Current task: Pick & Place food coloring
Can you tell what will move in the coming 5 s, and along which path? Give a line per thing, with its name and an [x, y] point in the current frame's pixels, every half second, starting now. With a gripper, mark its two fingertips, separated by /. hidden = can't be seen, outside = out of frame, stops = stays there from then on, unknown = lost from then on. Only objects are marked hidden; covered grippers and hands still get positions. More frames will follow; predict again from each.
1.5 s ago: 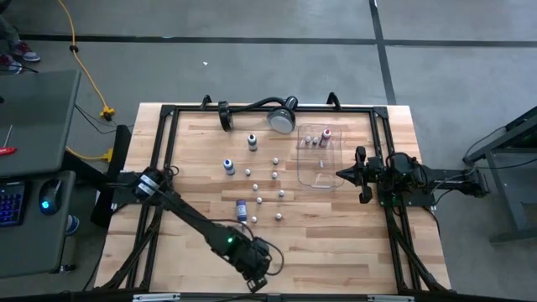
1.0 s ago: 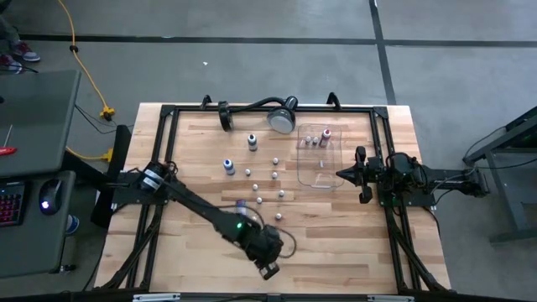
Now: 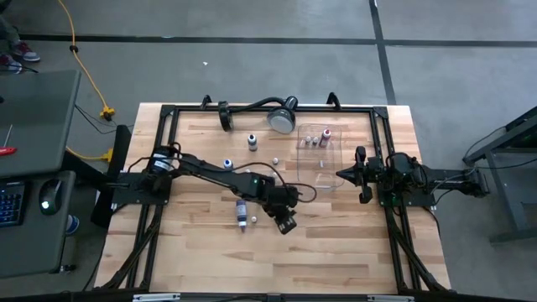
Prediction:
robot's left gripper: [285, 216]/[286, 218] [286, 211]/[287, 213] [278, 204]/[278, 206] [259, 204]/[259, 206] [251, 202]/[252, 204] [281, 197]/[282, 199] [313, 174]/[314, 174] [298, 182]/[300, 181] [297, 178]/[300, 177] [298, 177]/[300, 176] [298, 171]/[300, 169]
robot's right gripper: [335, 174]/[335, 174] [335, 174]/[335, 174] [335, 174]/[335, 174] [335, 174]/[335, 174] [336, 174]/[336, 174] [335, 176]/[335, 175] [335, 178]/[335, 177] [337, 178]/[337, 178] [317, 168]/[316, 166] [305, 171]/[305, 168] [303, 178]/[303, 168]

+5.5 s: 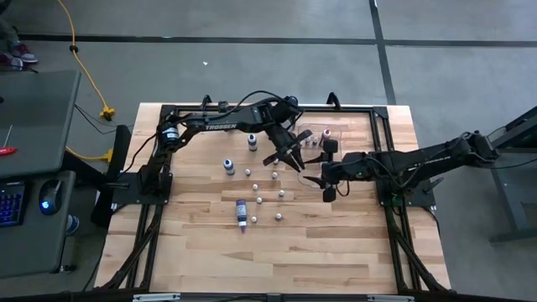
small blue food coloring bottle: [300, 170] [300, 169] [301, 172] [301, 171] [302, 173] [302, 173] [304, 171] [308, 166] [313, 155] [316, 145] [318, 143]
robot's left gripper: [300, 169]/[302, 168] [300, 169]/[302, 168] [302, 170]/[304, 169] [301, 171]/[303, 170] [302, 172]/[304, 171] [302, 172]/[304, 171] [302, 171]/[306, 169] [304, 164]/[310, 162] [293, 141]/[299, 144] [277, 105]/[282, 114] [231, 104]/[236, 114]
robot's right gripper: [302, 177]/[302, 164] [300, 174]/[300, 162] [303, 172]/[304, 161] [301, 174]/[301, 162] [300, 176]/[300, 165] [300, 174]/[300, 170] [302, 173]/[302, 169] [305, 169]/[305, 165] [310, 160]/[311, 156] [316, 142]/[319, 140] [317, 145]/[319, 143]

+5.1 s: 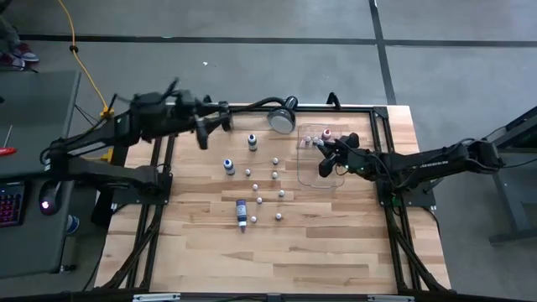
small blue food coloring bottle: [319, 143] [324, 145] [319, 150] [313, 148] [308, 150] [303, 159] [298, 168] stops
robot's left gripper: [222, 107]/[227, 116] [208, 113]/[212, 121] [209, 114]/[213, 123] [210, 117]/[214, 126] stops
robot's right gripper: [317, 145]/[319, 143] [322, 146]/[325, 144] [315, 151]/[317, 149] [309, 148]/[311, 146] [305, 146]/[307, 144] [302, 147]/[307, 142] [302, 148]/[305, 144] [308, 138]/[311, 134] [330, 143]/[330, 143] [345, 158]/[345, 158] [342, 174]/[342, 174]

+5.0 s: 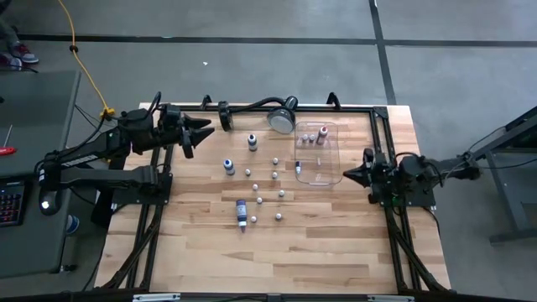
robot's left gripper: [210, 120]/[214, 127] [209, 121]/[213, 127] [207, 120]/[212, 126] [212, 134]/[215, 141] [213, 154]/[212, 164] [225, 164]/[221, 175] [231, 186]/[223, 192] [242, 203]/[234, 207] [241, 204]/[232, 207] [242, 205]/[234, 208] [243, 208]/[234, 211]

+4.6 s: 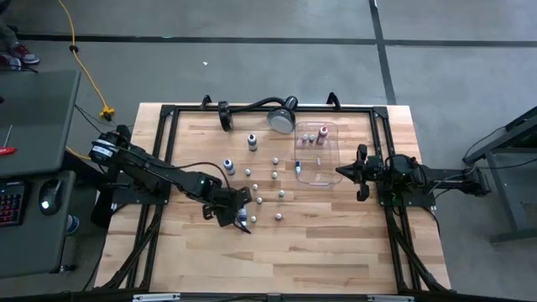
large purple food coloring bottle: [242, 215] [245, 215] [247, 218] [243, 221] [244, 225] [248, 231] [253, 237] [288, 216] [311, 196] [307, 175] [301, 164]
robot's left gripper: [243, 206]/[234, 209] [244, 207]/[235, 210] [246, 208]/[231, 214] [243, 211]/[231, 217] [241, 215]/[234, 219] [242, 213]/[236, 218] [248, 230]/[242, 236] [296, 214]/[292, 223] [313, 192]/[314, 202] [313, 176]/[316, 186] [301, 167]/[303, 175]
robot's right gripper: [335, 170]/[335, 170] [335, 170]/[335, 170] [335, 170]/[335, 170] [335, 170]/[335, 170] [335, 170]/[335, 170] [335, 170]/[335, 170] [335, 170]/[335, 170] [335, 170]/[335, 170] [335, 170]/[335, 170] [335, 169]/[335, 169] [346, 160]/[346, 160]

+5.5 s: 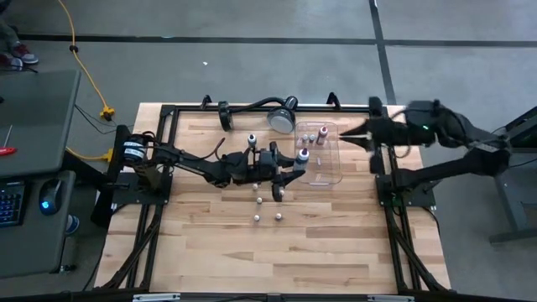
large purple food coloring bottle: [301, 162] [302, 167] [303, 171] [305, 172] [306, 171] [304, 172] [304, 172] [304, 171] [304, 170] [306, 169] [307, 164]
robot's left gripper: [304, 162]/[305, 170] [304, 168]/[305, 176] [305, 170]/[306, 178] [307, 170]/[308, 179] [307, 170]/[308, 179] [307, 170]/[308, 179] [307, 170]/[308, 179] [307, 170]/[307, 179] [306, 165]/[307, 181] [280, 143]/[287, 158] [245, 129]/[253, 143]
robot's right gripper: [336, 138]/[336, 136] [315, 144]/[314, 135] [312, 165]/[309, 150] [310, 175]/[307, 160] [310, 179]/[307, 163] [310, 173]/[308, 161] [310, 171]/[309, 162] [310, 171]/[309, 162] [310, 170]/[309, 161] [311, 170]/[310, 161] [314, 164]/[314, 155]

